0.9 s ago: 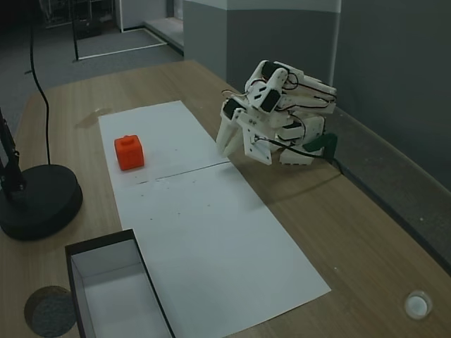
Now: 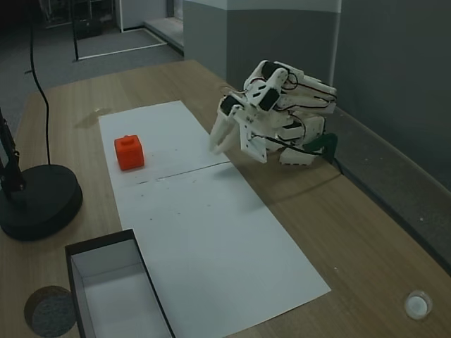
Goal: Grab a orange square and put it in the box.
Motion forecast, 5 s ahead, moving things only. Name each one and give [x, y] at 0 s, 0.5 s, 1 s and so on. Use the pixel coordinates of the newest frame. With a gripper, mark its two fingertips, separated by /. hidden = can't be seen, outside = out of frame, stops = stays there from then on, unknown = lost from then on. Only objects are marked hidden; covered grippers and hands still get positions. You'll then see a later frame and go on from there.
orange cube: [129, 153] [129, 153] [129, 153] [129, 153] [129, 153] [130, 149] [135, 133] [154, 138] [147, 184] [121, 228] [109, 249]
white robot gripper: [211, 150]/[215, 154] [183, 131]/[201, 140] [155, 112]/[187, 127] [132, 108]/[170, 125] [115, 130]/[150, 139] [113, 146]/[142, 148] [122, 130]/[149, 129] [147, 134]/[175, 130] [141, 178]/[171, 175] [111, 216]/[145, 217] [98, 200]/[135, 208]

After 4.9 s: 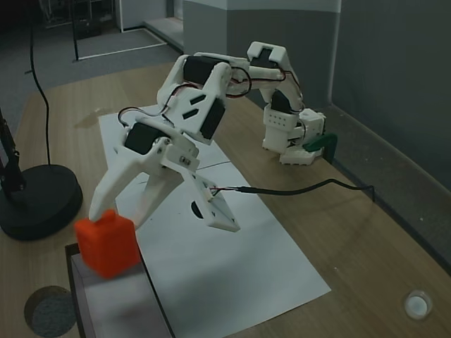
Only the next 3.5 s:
orange cube: [107, 244] [115, 271] [122, 293] stops
white robot gripper: [93, 220]/[134, 227] [120, 123]/[140, 130] [141, 46]/[145, 53] outside outside [230, 49]/[231, 54] [219, 101]/[222, 105] [209, 154]/[213, 156]

